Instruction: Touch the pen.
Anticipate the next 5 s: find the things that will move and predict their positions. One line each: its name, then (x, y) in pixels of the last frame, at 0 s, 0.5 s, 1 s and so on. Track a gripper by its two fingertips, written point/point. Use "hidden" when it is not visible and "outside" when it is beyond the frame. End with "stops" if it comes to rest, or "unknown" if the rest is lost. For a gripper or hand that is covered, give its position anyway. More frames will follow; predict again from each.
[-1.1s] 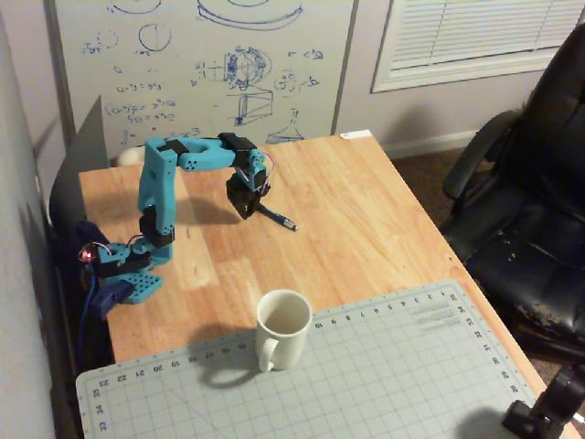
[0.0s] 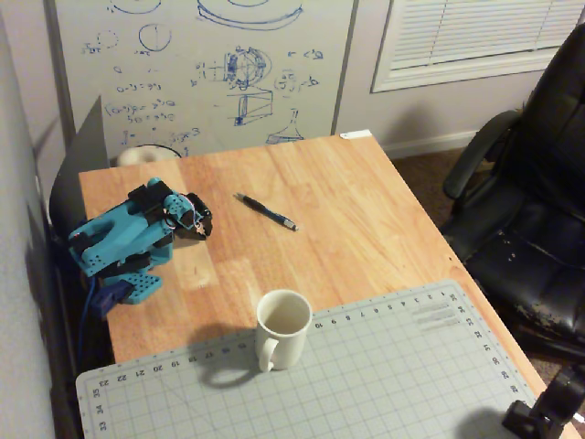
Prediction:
robot gripper: (203, 240)/(207, 237) (203, 240)/(207, 237) (205, 238)/(208, 235) (235, 204)/(239, 201) (245, 215)/(250, 212) (251, 218)/(255, 215) (255, 214)/(259, 211) (264, 208)/(268, 206) (272, 203)/(276, 200) (280, 202)/(284, 200) (282, 202)/(287, 199)

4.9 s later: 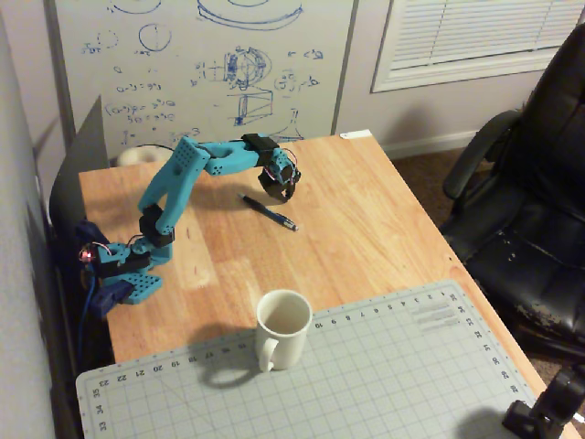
robot gripper: (282, 202)/(287, 199) (275, 202)/(279, 199) (263, 197)/(268, 194) (262, 186)/(267, 183) (261, 192)/(265, 189) (259, 192)/(264, 189) (257, 199)/(262, 196) (256, 205)/(261, 202) stops

